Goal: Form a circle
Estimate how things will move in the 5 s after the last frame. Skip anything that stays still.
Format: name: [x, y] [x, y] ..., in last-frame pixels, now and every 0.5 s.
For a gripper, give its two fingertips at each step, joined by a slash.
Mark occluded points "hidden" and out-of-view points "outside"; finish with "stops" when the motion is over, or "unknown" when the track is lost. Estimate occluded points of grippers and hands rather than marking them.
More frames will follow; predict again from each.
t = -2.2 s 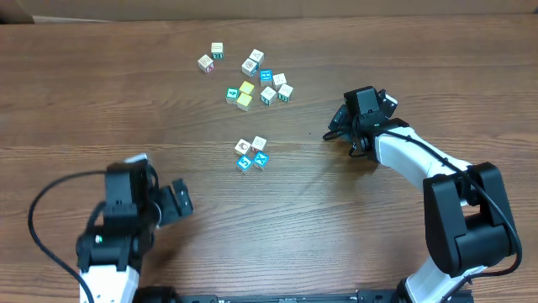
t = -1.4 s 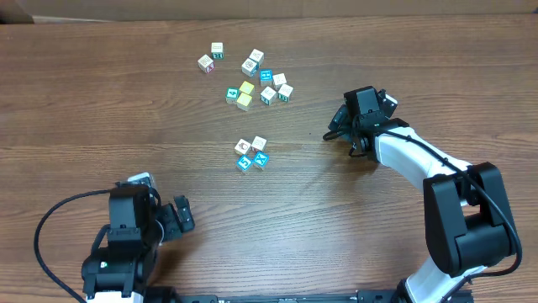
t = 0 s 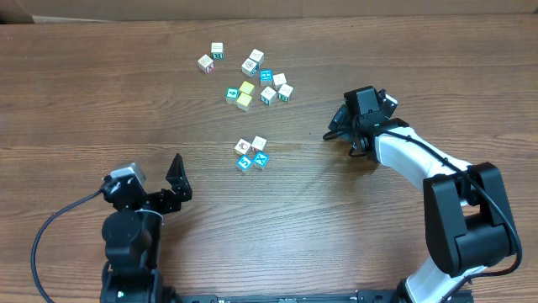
robot's left gripper: [135, 168]/[176, 158] [132, 172]/[174, 165] [136, 178]/[177, 171] [138, 181]/[179, 174] stops

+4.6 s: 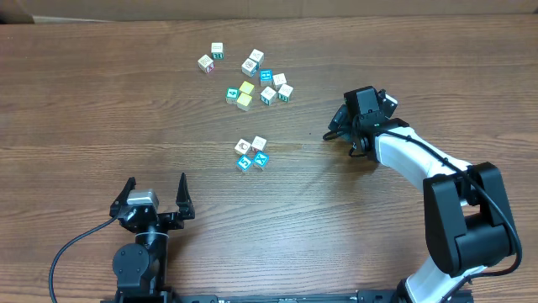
robot's right gripper: [343, 120]/[375, 138] [343, 120]/[375, 138] [343, 120]/[375, 138] [343, 120]/[375, 138] [343, 120]/[375, 139] [343, 120]/[375, 138] [343, 120]/[375, 138] [343, 120]/[375, 138] [343, 120]/[375, 138] [344, 98]/[377, 118] [346, 91]/[380, 113]

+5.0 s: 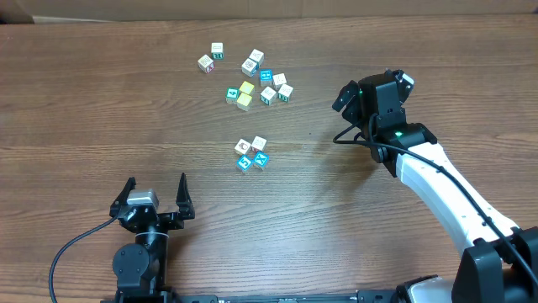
robot's right gripper: [346, 91]/[380, 113] [346, 92]/[380, 113] [346, 92]/[380, 113] [347, 95]/[380, 117] [355, 120]/[387, 140] [361, 130]/[389, 147] [370, 149]/[397, 164] [383, 153]/[408, 166] [385, 163]/[410, 177] [396, 162]/[420, 176] [400, 161]/[424, 176]

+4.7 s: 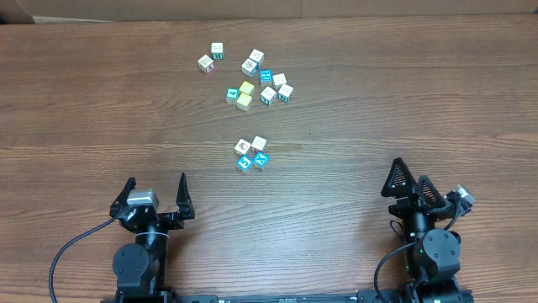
robot's right gripper: [399, 161]/[423, 176] [400, 161]/[424, 176] [400, 161]/[424, 176] [394, 163]/[430, 173] [383, 170]/[430, 168] [367, 178]/[412, 165] [367, 179]/[411, 165] [368, 178]/[413, 165] [371, 176]/[418, 163] stops

